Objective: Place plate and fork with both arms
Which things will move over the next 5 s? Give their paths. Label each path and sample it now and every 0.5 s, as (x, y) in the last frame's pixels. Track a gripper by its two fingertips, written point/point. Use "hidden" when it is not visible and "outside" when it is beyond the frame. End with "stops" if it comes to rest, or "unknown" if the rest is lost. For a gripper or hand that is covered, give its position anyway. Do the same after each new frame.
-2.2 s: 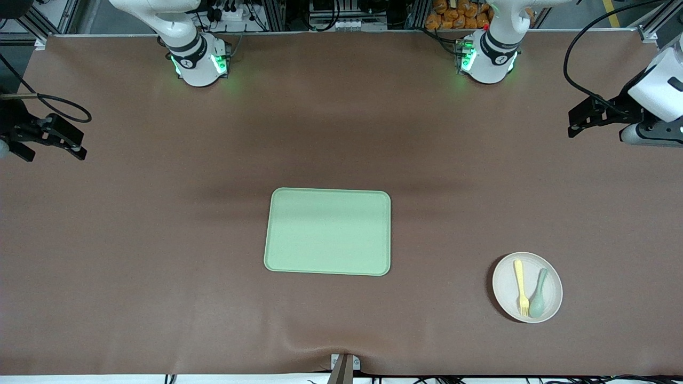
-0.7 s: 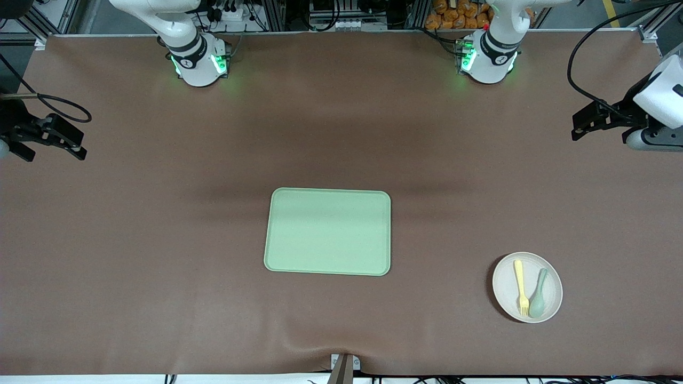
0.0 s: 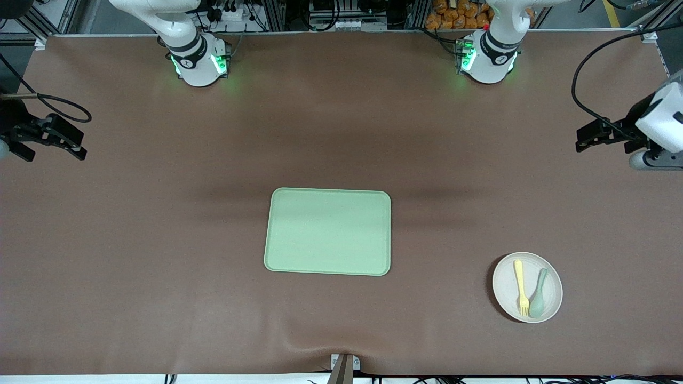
robot's left gripper: (579, 148)/(623, 149) (600, 170)/(641, 166) (609, 223)/(641, 214) (605, 256)/(633, 246) (590, 267)/(617, 256) (584, 281)/(607, 268) (570, 279)/(596, 270) (557, 287)/(582, 278) (552, 292)/(576, 283) (551, 291)/(565, 286) (556, 292)/(561, 290)

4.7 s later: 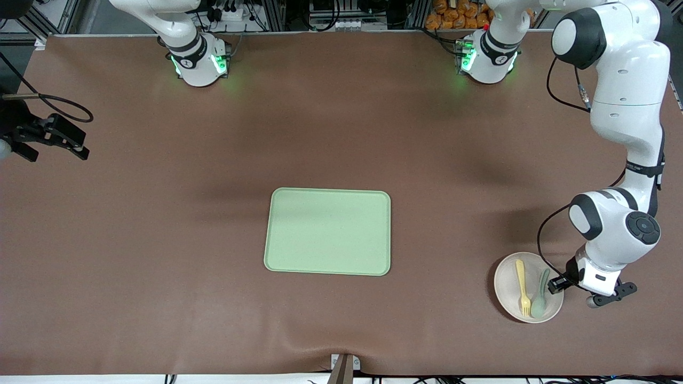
round beige plate: (529, 287) (530, 294) (522, 296) (496, 295) (453, 291) (411, 287) (373, 268) (354, 254) (347, 247) (348, 240) (346, 236)
yellow fork: (523, 288) (525, 295) (517, 297) (490, 295) (447, 291) (405, 287) (368, 268) (348, 255) (342, 248) (343, 241) (341, 237)
pale green spoon: (541, 293) (542, 299) (535, 302) (510, 301) (468, 297) (426, 294) (387, 274) (367, 261) (361, 253) (361, 245) (359, 241)
robot's left gripper: (552, 292)/(562, 287) (556, 292)/(560, 291) (557, 295)/(559, 295) (542, 299)/(543, 299) (522, 303)/(524, 302) (448, 288)/(450, 288) (401, 266)/(403, 266) (383, 252)/(385, 252) (376, 244)/(378, 243) (377, 236)/(379, 236) (374, 232)/(375, 231)

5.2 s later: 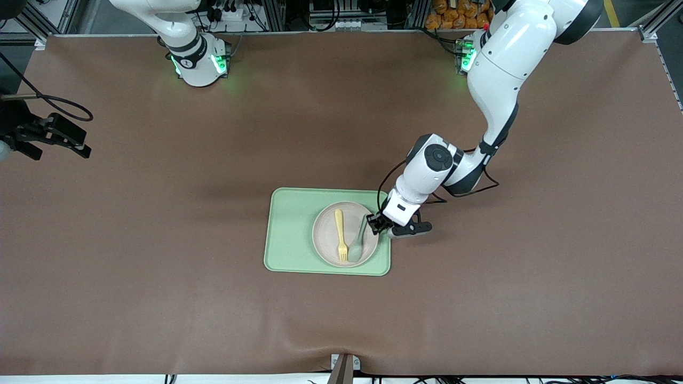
robot's left gripper: (374, 232)/(375, 231) (374, 239)/(394, 237) (413, 255)/(440, 249) (449, 240)/(480, 234) (479, 223)/(514, 218) (528, 199)/(568, 196) (547, 174)/(590, 173) (560, 175)/(603, 174) (571, 173)/(615, 172) (561, 171)/(605, 172) (561, 160)/(604, 160)
robot's right gripper: (43, 156)/(88, 154) (64, 154)/(108, 150) (100, 173)/(140, 167) (173, 212)/(210, 208) (238, 240)/(272, 239) (288, 239)/(320, 240) (313, 237)/(342, 237) (318, 237)/(340, 236) (324, 233)/(342, 232) stops

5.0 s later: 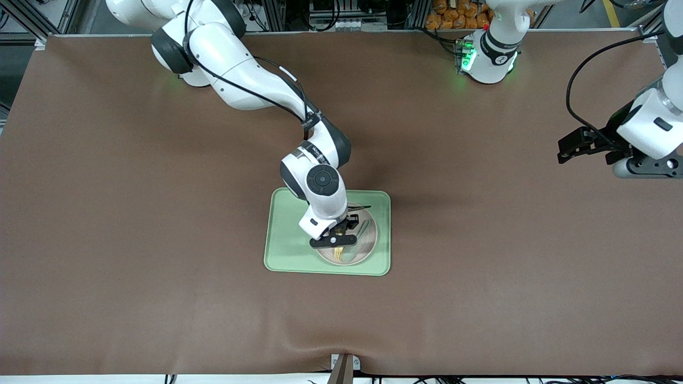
yellow fork: (340, 235) (340, 235) (340, 235) (337, 234) (328, 234) (312, 234) (298, 236) (292, 235) (293, 234) stops
robot's left gripper: (561, 160)/(604, 160) (575, 153)/(620, 152) (565, 161)/(607, 160) (578, 146)/(624, 145) (592, 136)/(639, 134) (590, 136)/(636, 134) (588, 135)/(634, 133) (579, 128)/(626, 130) stops
robot's right gripper: (329, 232)/(343, 231) (333, 231)/(342, 230) (334, 230)/(339, 230) (328, 228)/(333, 228) (326, 224)/(332, 224) (312, 226)/(318, 226) (301, 234)/(306, 234) (284, 233)/(289, 233) (291, 227)/(293, 227) (278, 227)/(295, 227) (240, 235)/(271, 238)

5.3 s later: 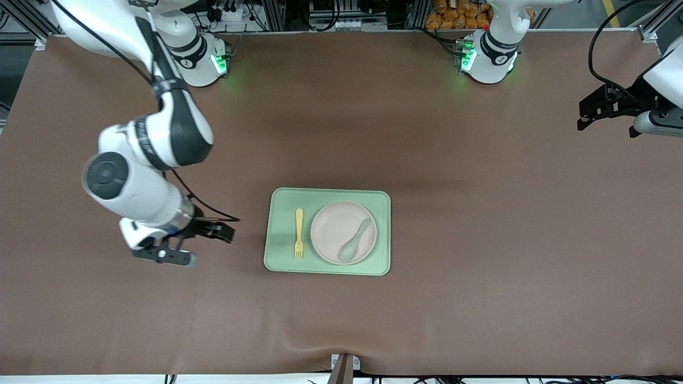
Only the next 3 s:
robot's left gripper: (580, 127)/(628, 133) (582, 128)/(629, 134) (587, 129)/(635, 134) (589, 129)/(636, 134) (589, 129)/(637, 134) (596, 130)/(643, 134) (595, 131)/(642, 135)
robot's right gripper: (194, 234)/(227, 239) (136, 213)/(171, 219) (76, 194)/(114, 199) (74, 167)/(113, 168) (74, 158)/(115, 159) (49, 157)/(95, 158) (44, 159)/(90, 159)

